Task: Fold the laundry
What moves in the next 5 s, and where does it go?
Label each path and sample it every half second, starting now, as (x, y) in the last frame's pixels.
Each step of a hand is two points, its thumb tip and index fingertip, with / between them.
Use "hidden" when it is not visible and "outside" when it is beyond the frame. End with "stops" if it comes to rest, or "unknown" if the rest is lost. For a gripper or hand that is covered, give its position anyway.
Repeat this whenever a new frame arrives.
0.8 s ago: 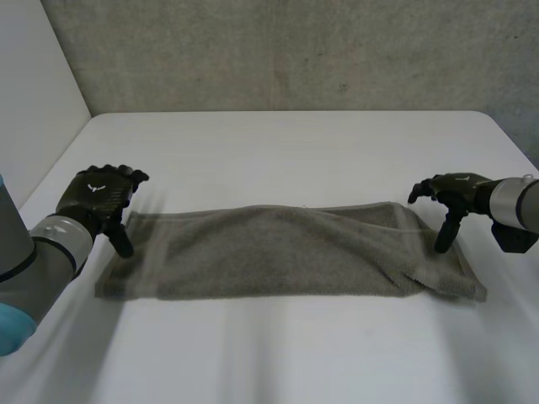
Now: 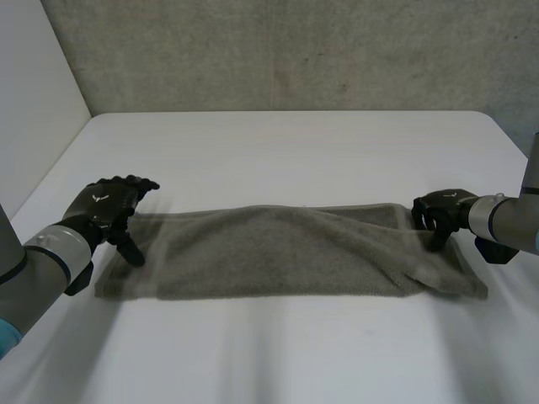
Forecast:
grey towel: (286, 252) (285, 250) (285, 249) (286, 248) (333, 252) (324, 259) (293, 263) (285, 267) (276, 270) (272, 271) (269, 271)
left robot hand: (140, 263)/(157, 187) (140, 263)/(157, 186) (140, 264)/(157, 187) (141, 269)/(160, 192) (142, 272)/(161, 194) (144, 272)/(164, 194) (158, 259)/(176, 176) (178, 235)/(195, 146) (199, 211)/(214, 116) (215, 258)/(229, 176) (228, 295)/(242, 223)
right robot hand: (432, 248)/(419, 227) (429, 221)/(412, 179) (451, 215)/(429, 155) (476, 242)/(462, 211) outside (214, 271)/(197, 263) (228, 263)/(211, 253) (251, 250)/(235, 236) (275, 237)/(259, 219) (291, 272)/(268, 226) (304, 300)/(276, 231)

